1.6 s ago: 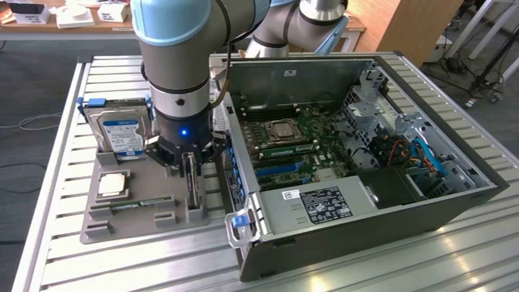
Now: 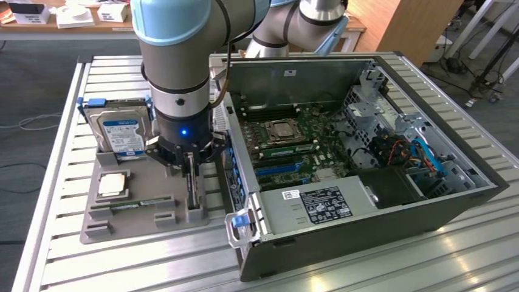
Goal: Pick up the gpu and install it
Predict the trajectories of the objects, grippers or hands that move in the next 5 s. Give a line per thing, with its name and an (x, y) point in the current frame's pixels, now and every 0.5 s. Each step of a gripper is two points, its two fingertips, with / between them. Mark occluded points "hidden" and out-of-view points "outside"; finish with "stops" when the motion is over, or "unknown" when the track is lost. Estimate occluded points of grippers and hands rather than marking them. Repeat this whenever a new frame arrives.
graphics card: (191, 170) (191, 170) (191, 170) (191, 170) (191, 169) (191, 167) (191, 164) (190, 161) (190, 157) (189, 151) (189, 146)
gripper: (196, 171)/(187, 172) (196, 171)/(187, 172) (196, 171)/(187, 172) (196, 171)/(187, 172) (196, 170)/(187, 170) (196, 167)/(187, 168) (196, 164)/(187, 165) (196, 161)/(187, 162) (196, 158)/(186, 159) (196, 154)/(186, 155) (196, 148)/(185, 149)

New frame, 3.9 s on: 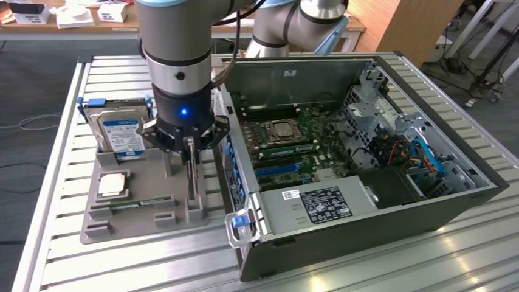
graphics card: (190, 158) (189, 153) (189, 147) (189, 140) (189, 132) (188, 124) (188, 116) (187, 108) (187, 100) (187, 93) (187, 89)
gripper: (196, 159)/(186, 160) (196, 155)/(186, 156) (196, 150)/(186, 150) (195, 143)/(185, 144) (195, 135)/(184, 136) (194, 127)/(183, 127) (194, 119)/(182, 119) (193, 110)/(181, 110) (193, 99)/(180, 100) (192, 91)/(179, 91) (192, 87)/(179, 87)

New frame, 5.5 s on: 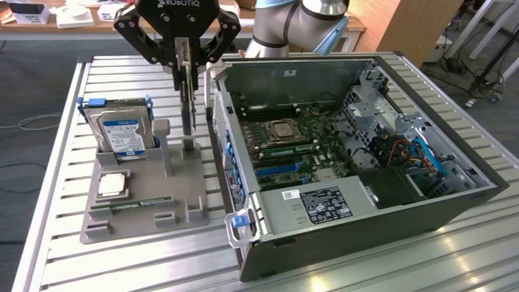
graphics card: (187, 88) (187, 88) (189, 87) (195, 87) (201, 86) (211, 85) (223, 84) (236, 83) (249, 82) (262, 82) (274, 81)
gripper: (192, 86)/(179, 86) (192, 85)/(179, 86) (194, 85)/(181, 86) (199, 84)/(186, 85) (206, 83)/(193, 84) (215, 83)/(203, 83) (227, 82)/(214, 83) (239, 81)/(227, 82) (252, 80)/(240, 81) (264, 79)/(253, 80) (276, 79)/(265, 80)

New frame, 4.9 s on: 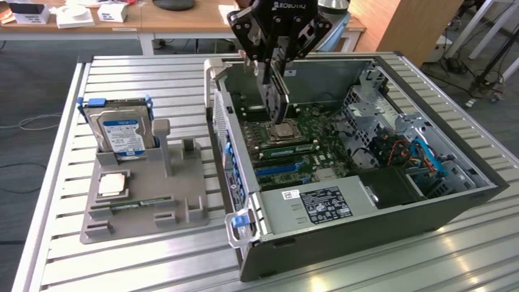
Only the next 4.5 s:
graphics card: (272, 81) (284, 81) (296, 80) (307, 79) (317, 79) (322, 79) (325, 80) stops
gripper: (274, 79)/(263, 80) (286, 78)/(275, 79) (297, 78)/(286, 78) (307, 77)/(297, 78) (318, 76)/(308, 77) (325, 76)/(316, 77) stops

